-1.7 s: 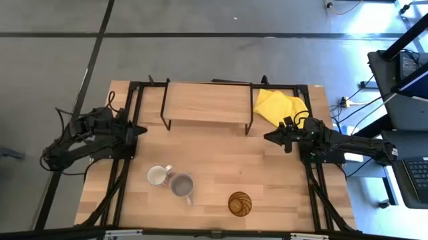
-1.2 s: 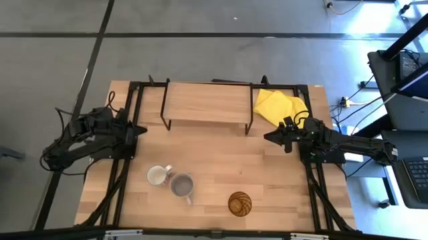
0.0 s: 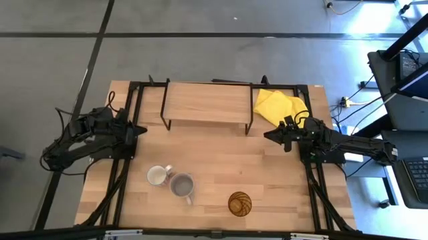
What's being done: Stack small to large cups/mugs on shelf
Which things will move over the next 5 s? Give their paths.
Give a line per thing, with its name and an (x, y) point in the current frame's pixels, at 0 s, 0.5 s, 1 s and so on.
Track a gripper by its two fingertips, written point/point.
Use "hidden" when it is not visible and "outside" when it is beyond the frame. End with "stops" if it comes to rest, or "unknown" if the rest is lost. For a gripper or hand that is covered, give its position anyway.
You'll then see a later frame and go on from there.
robot's left gripper: (147, 130)/(148, 131) (147, 130)/(148, 131) (147, 130)/(148, 131) (147, 130)/(148, 131) (147, 130)/(148, 131) (147, 130)/(148, 131) (147, 130)/(148, 131) (147, 130)/(148, 131) (147, 129)/(148, 129) (148, 126)/(148, 127) (147, 121)/(147, 121)
robot's right gripper: (264, 136)/(264, 134) (264, 128)/(264, 127) (265, 122)/(266, 121) (264, 127)/(265, 125) (264, 128)/(265, 127) (264, 128)/(265, 126) (264, 128)/(265, 127) (265, 122)/(266, 121) (271, 110)/(272, 108) stops

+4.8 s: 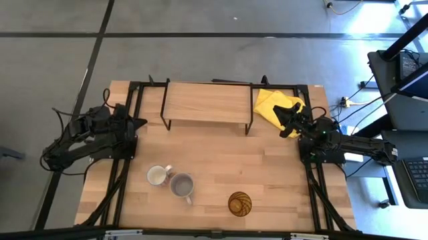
robot's left gripper: (147, 121)/(148, 122) (147, 120)/(147, 121) (146, 119)/(147, 120) (147, 118)/(147, 118) (148, 114)/(149, 115) (148, 115)/(149, 115) (148, 121)/(147, 122) (146, 124)/(145, 126) (147, 130)/(146, 131) (142, 129)/(142, 129) (100, 138)/(100, 138)

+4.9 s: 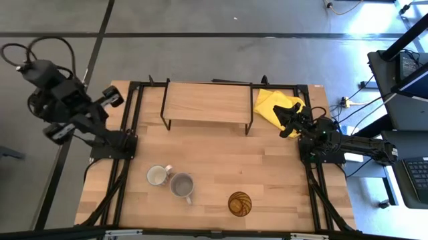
robot's left gripper: (104, 136)/(104, 136) (147, 153)/(147, 153) (155, 157)/(155, 157) (170, 162)/(170, 162) (181, 167)/(181, 169) (182, 167)/(181, 174) (181, 177)/(179, 183) (184, 173)/(182, 179) stops

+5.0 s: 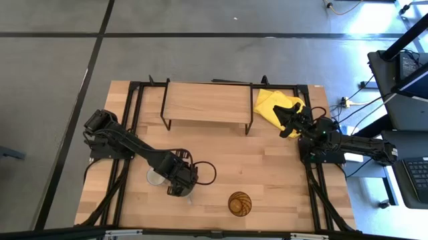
large grey mug: (182, 187) (182, 187) (182, 187) (182, 187) (182, 187) (182, 190) (182, 190) (183, 180) (183, 153) (180, 119) (179, 100)
robot's left gripper: (186, 172)/(184, 178) (188, 174)/(187, 180) (189, 172)/(188, 178) (188, 173)/(187, 179) (187, 174)/(186, 180) (185, 179)/(185, 180) (185, 178)/(185, 179) (187, 171)/(187, 171) (185, 141)/(185, 141) (174, 103)/(174, 103) (176, 91)/(176, 91)

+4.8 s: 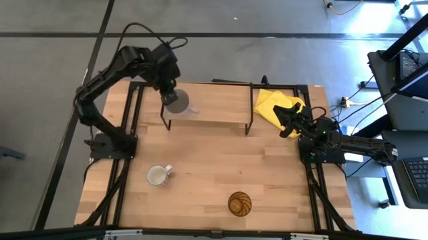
robot's left gripper: (174, 92)/(174, 92) (174, 86)/(174, 86) (175, 89)/(175, 89) (176, 88)/(176, 88) (177, 88)/(177, 88) (180, 89)/(180, 89) (182, 87)/(182, 88) (182, 85)/(181, 86) (182, 86)/(182, 87) (182, 82)/(182, 86) (182, 75)/(182, 79)

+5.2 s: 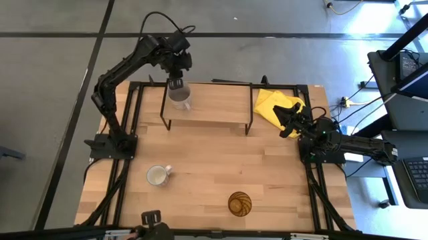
robot's left gripper: (182, 74)/(182, 77) (197, 93)/(197, 93) (189, 91)/(189, 91) (184, 75)/(184, 75) (184, 73)/(184, 74) (176, 60)/(176, 60) (170, 65)/(170, 65) (161, 78)/(161, 78) (165, 85)/(165, 85) stops
robot's right gripper: (273, 108)/(274, 106) (273, 108)/(274, 106) (273, 108)/(274, 106) (273, 108)/(274, 106) (289, 111)/(288, 109) (249, 103)/(248, 100) (224, 96)/(222, 94) (216, 83)/(215, 81) (214, 91)/(214, 90) (212, 92)/(212, 92) (197, 102)/(197, 102)

